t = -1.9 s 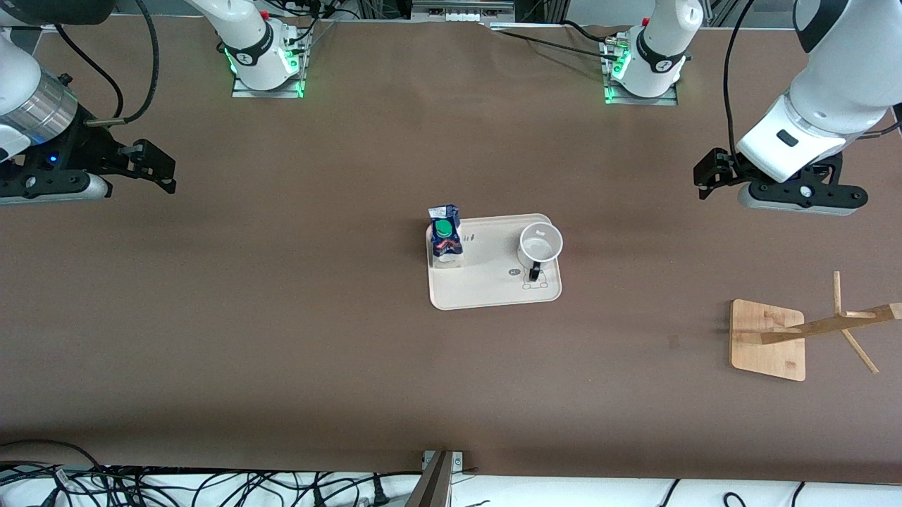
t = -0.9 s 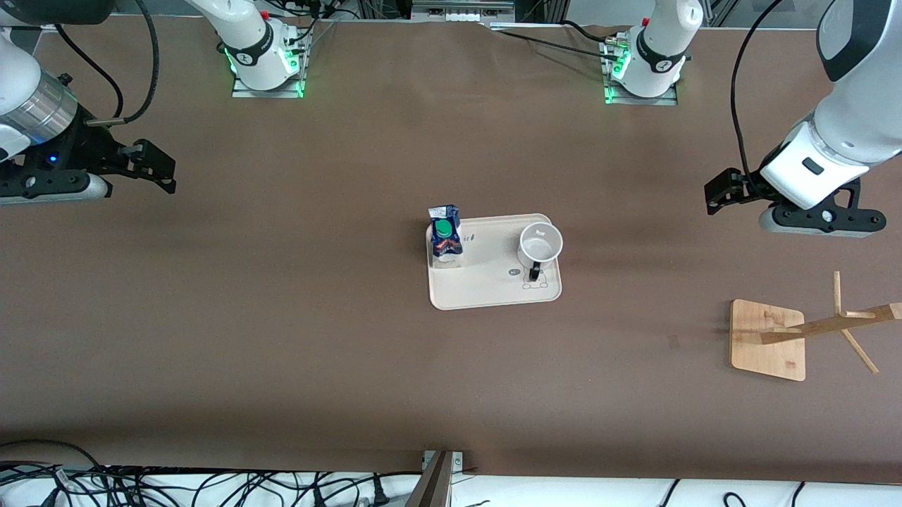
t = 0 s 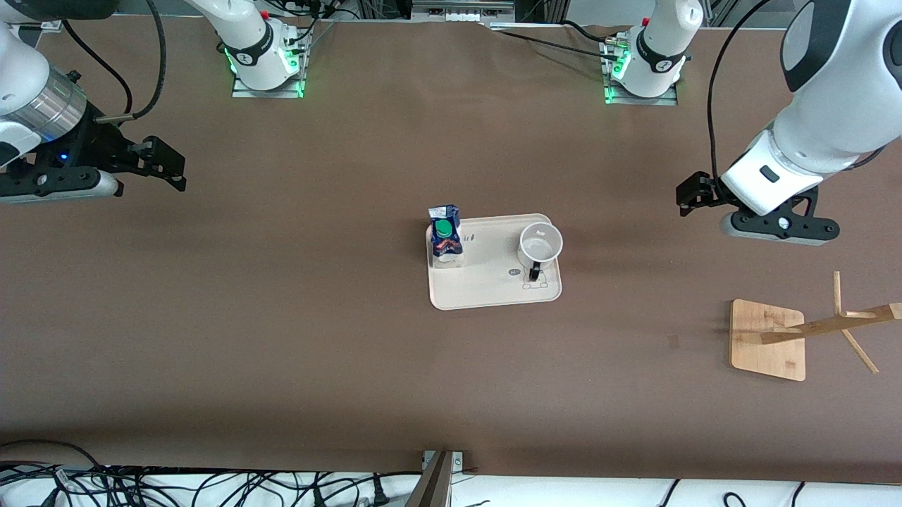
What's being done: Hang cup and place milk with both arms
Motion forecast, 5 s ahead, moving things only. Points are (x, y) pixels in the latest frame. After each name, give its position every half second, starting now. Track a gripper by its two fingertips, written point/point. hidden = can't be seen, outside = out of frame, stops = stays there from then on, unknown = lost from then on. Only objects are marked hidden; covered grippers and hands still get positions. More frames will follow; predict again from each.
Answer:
white smiley mug: (540, 246) (540, 246) (540, 246) hidden hidden (540, 246) (540, 246) (546, 251) (589, 258) (658, 266) (717, 267)
robot's left gripper: (684, 211)/(739, 217) (658, 204)/(714, 213) (644, 187)/(699, 198) (581, 194)/(629, 210) (521, 235)/(564, 242) (508, 239)/(539, 244) (507, 239)/(526, 241) (516, 243)/(518, 244) (560, 261)/(563, 261) (646, 260)/(650, 261) (699, 251)/(702, 251)
robot's right gripper: (122, 191)/(180, 187) (123, 191)/(180, 186) (123, 191)/(180, 186) (123, 191)/(180, 186) (123, 191)/(180, 186) (123, 191)/(180, 186) (123, 191)/(180, 186) (123, 191)/(180, 186) (123, 191)/(181, 186) (130, 191)/(188, 186) (212, 201)/(261, 191)

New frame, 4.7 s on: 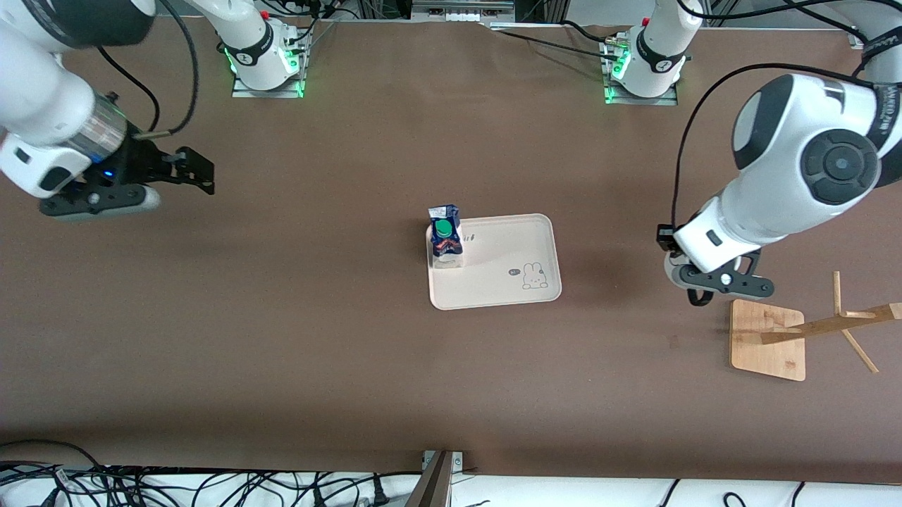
white smiley mug: (689, 269) (740, 265) (791, 260) (810, 278) (808, 286) (816, 290) (824, 292) (825, 302) (823, 313) (823, 318) (825, 325)
blue milk carton with green cap: (445, 237) (445, 237) (445, 237) (445, 237) (445, 237) (447, 238) (436, 237) (362, 253) (272, 274) (243, 269) (245, 266)
robot's left gripper: (671, 253)/(675, 253) (721, 253)/(724, 253) (778, 243)/(781, 243) (794, 263)/(798, 263) (790, 272)/(794, 272) (803, 273)/(807, 274) (812, 276)/(815, 276) (786, 268)/(816, 272) (722, 222)/(778, 234) (726, 173)/(785, 186) (738, 170)/(796, 179)
robot's right gripper: (153, 196)/(208, 189) (276, 196)/(324, 185) (348, 193)/(393, 179) (403, 213)/(444, 201) (425, 221)/(466, 211) (430, 225)/(455, 219) (427, 220)/(443, 217) (358, 236)/(377, 232) (238, 265)/(256, 261) (213, 260)/(230, 258) (210, 254)/(237, 250)

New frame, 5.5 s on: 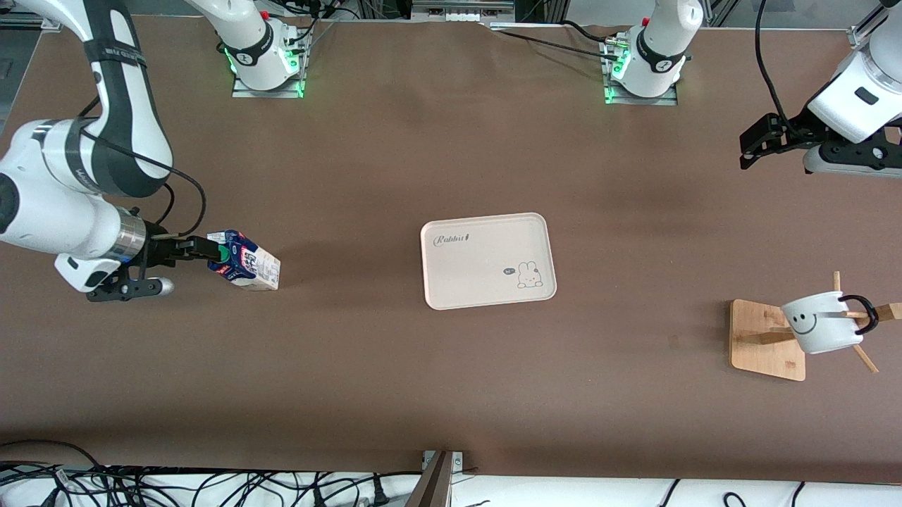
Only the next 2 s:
robot's left gripper: (744, 165)/(803, 169) (732, 173)/(791, 178) (720, 174)/(779, 181) stops
robot's right gripper: (172, 260)/(214, 255) (124, 224)/(175, 218) (97, 170)/(151, 164) stops

